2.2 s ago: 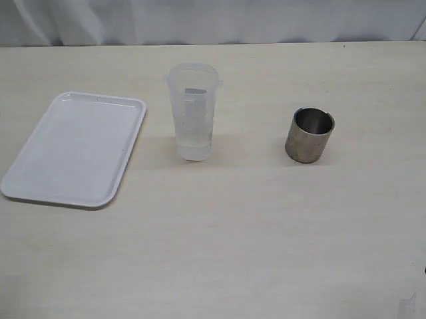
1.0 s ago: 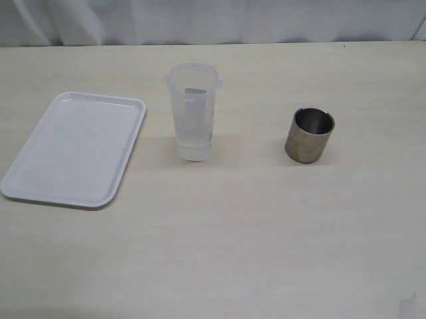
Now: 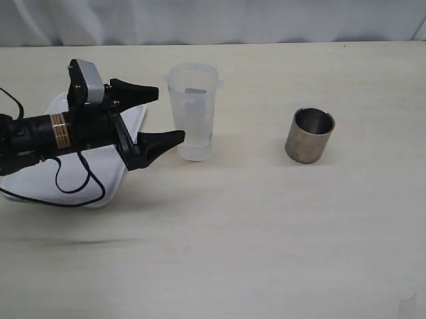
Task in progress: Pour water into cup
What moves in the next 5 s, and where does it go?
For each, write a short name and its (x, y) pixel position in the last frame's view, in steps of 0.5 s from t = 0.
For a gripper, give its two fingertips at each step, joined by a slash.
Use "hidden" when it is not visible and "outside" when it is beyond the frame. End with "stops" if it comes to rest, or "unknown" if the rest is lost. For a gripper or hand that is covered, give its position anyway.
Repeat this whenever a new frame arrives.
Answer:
robot's left gripper: (163, 93)/(186, 135) (185, 87)/(209, 130) (198, 88)/(225, 127) (196, 85)/(225, 120) (202, 84)/(233, 120) (202, 89)/(233, 125) (204, 93)/(227, 119) stops
robot's right gripper: outside outside outside outside outside outside (385, 97)/outside (296, 125)/(341, 109) (287, 137)/(332, 120) (282, 136)/(325, 123) (276, 129)/(316, 115)

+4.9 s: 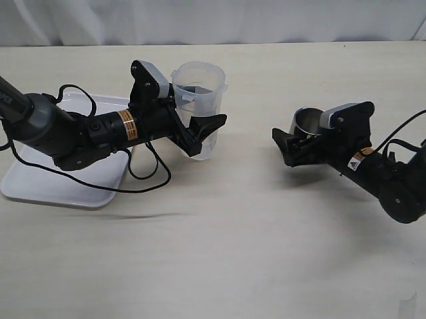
clear plastic pitcher: (199, 110) (198, 110) (196, 108) (200, 78) (205, 56) (208, 52) (212, 54) (216, 61) (218, 66) stops
stainless steel cup: (310, 135) (300, 132) (277, 126) (251, 131) (240, 128) (237, 127) (234, 127) (227, 127) stops
robot's left gripper: (204, 93)/(227, 119) (204, 93)/(227, 119) (201, 90)/(224, 116) (204, 60)/(229, 87) (209, 41)/(231, 73) (213, 36)/(230, 75) (214, 36)/(229, 75) (217, 35)/(227, 78) (225, 40)/(225, 85) (228, 41)/(222, 84) (232, 41)/(221, 80)
robot's right gripper: (275, 130)/(316, 115) (278, 129)/(306, 117) (247, 128)/(268, 107) (225, 143)/(236, 115) (214, 139)/(223, 111) (211, 135)/(220, 107) (199, 144)/(204, 113) stops

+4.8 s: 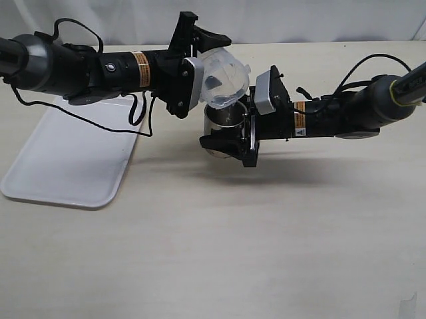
clear plastic pitcher: (218, 68) (217, 63) (216, 58) (215, 55) (214, 54) (214, 53) (198, 24) (99, 17) (15, 30) (1, 43) (7, 51)
robot's left gripper: (231, 41)/(222, 81) (233, 40)/(220, 77) (237, 39)/(222, 73) (239, 38)/(222, 70) (239, 38)/(222, 69) (239, 38)/(222, 69) (213, 9)/(225, 55) outside/(127, 8) outside/(37, 8) outside/(29, 33) (3, 42)/(37, 39)

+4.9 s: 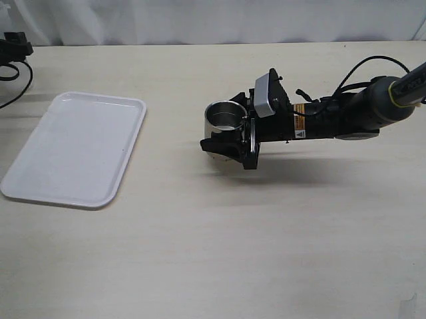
stainless steel cup: (226, 131) (226, 131) (226, 132) (226, 132) (226, 132) (225, 131) (199, 129) (132, 130) (85, 134) (87, 140) (87, 140)
robot's left gripper: (3, 42)/(37, 39) (4, 44)/(38, 41) outside/(46, 54) outside/(38, 49) outside/(8, 57) outside outside outside stops
robot's right gripper: (200, 143)/(207, 114) (201, 145)/(206, 115) (201, 145)/(206, 116) (201, 145)/(206, 116) (201, 146)/(206, 116) (201, 145)/(206, 115) (176, 146)/(183, 115) (103, 152)/(111, 116) (53, 143)/(65, 111) (63, 152)/(76, 123) (59, 155)/(76, 118)

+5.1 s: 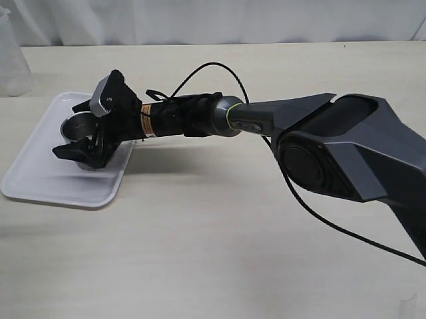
robot's right gripper: (55, 150)/(73, 111) (37, 105)/(52, 73) (31, 33)/(33, 31) (70, 33)/(72, 31) (113, 2)/outside outside outside outside stops

